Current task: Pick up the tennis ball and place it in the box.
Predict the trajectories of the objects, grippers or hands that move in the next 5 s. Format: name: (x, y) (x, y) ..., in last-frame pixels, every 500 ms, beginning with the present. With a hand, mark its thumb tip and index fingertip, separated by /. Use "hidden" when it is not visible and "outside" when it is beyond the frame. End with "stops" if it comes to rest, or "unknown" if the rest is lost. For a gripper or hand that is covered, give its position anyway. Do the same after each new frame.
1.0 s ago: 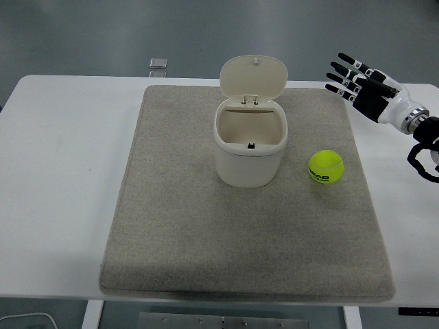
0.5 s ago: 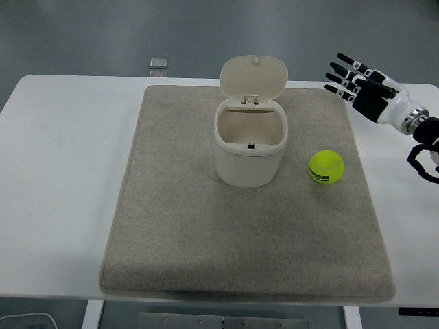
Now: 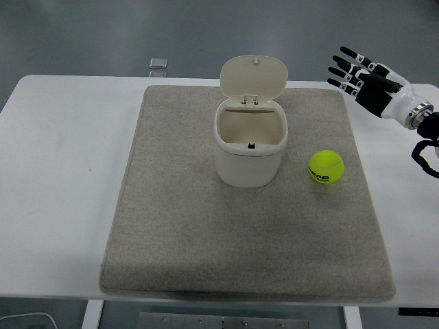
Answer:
yellow tennis ball: (326, 167) (326, 167) (326, 167) (326, 167) (326, 167) (325, 167) (322, 164) (321, 165) (321, 164) (324, 158) (340, 141)
black and white robot hand: (359, 76)/(341, 49) (354, 87)/(335, 57) (321, 106)/(314, 68) (334, 147)/(316, 107) (344, 170)/(319, 131) (339, 177)/(313, 139) (329, 183)/(302, 146) (325, 183)/(302, 153) (325, 181)/(303, 153) (326, 175)/(307, 147) (342, 160)/(323, 128)

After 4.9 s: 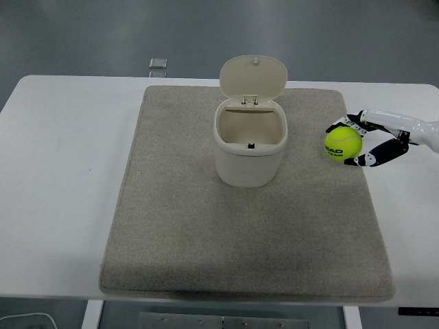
yellow tennis ball: (343, 144) (326, 129) (280, 122) (252, 119) (254, 119) (259, 117) (260, 120) (259, 134) (258, 140) stops
black and white robot hand: (344, 162)/(327, 131) (329, 149)/(307, 115) (284, 143)/(258, 108) (257, 140)/(230, 104) (259, 139)/(233, 104) (262, 137)/(238, 103) (265, 139)/(240, 103) (271, 143)/(241, 102) (290, 139)/(262, 95) (324, 110)/(309, 71) (352, 93)/(340, 59)

